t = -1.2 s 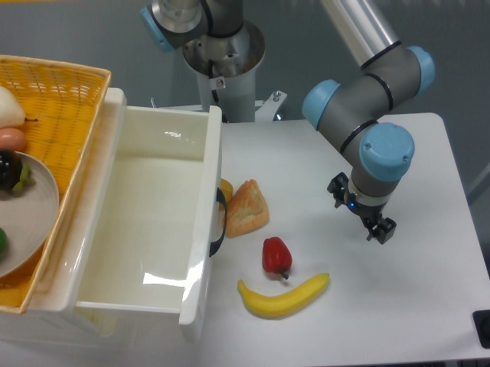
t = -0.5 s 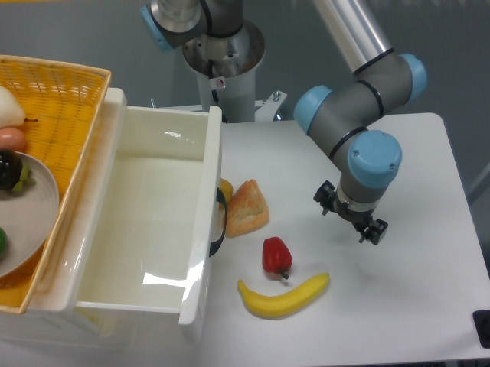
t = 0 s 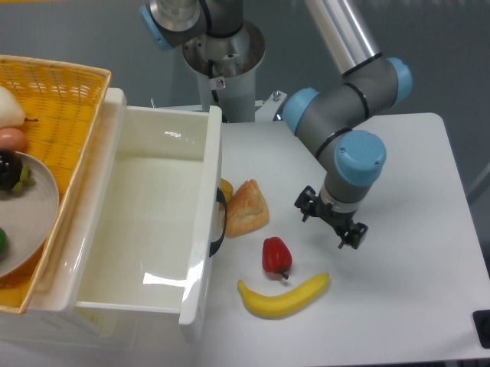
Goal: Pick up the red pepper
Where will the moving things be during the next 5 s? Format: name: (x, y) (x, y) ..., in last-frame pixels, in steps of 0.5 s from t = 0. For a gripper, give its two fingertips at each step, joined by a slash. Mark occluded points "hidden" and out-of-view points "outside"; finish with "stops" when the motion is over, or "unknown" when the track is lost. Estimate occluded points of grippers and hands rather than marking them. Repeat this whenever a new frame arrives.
red pepper: (276, 256) (276, 256) (276, 256) (276, 256) (276, 256) (277, 257) (279, 259) (281, 260) (295, 260) (315, 248) (330, 233)
gripper: (342, 244)/(308, 220) (314, 241)/(282, 216) (305, 246)/(267, 237) (302, 247)/(265, 242) (297, 250)/(260, 246) (293, 253)/(257, 249) (291, 254)/(263, 251) (283, 256)/(275, 255) (290, 259)/(283, 258) (323, 246)/(316, 243) (338, 227)/(332, 223)

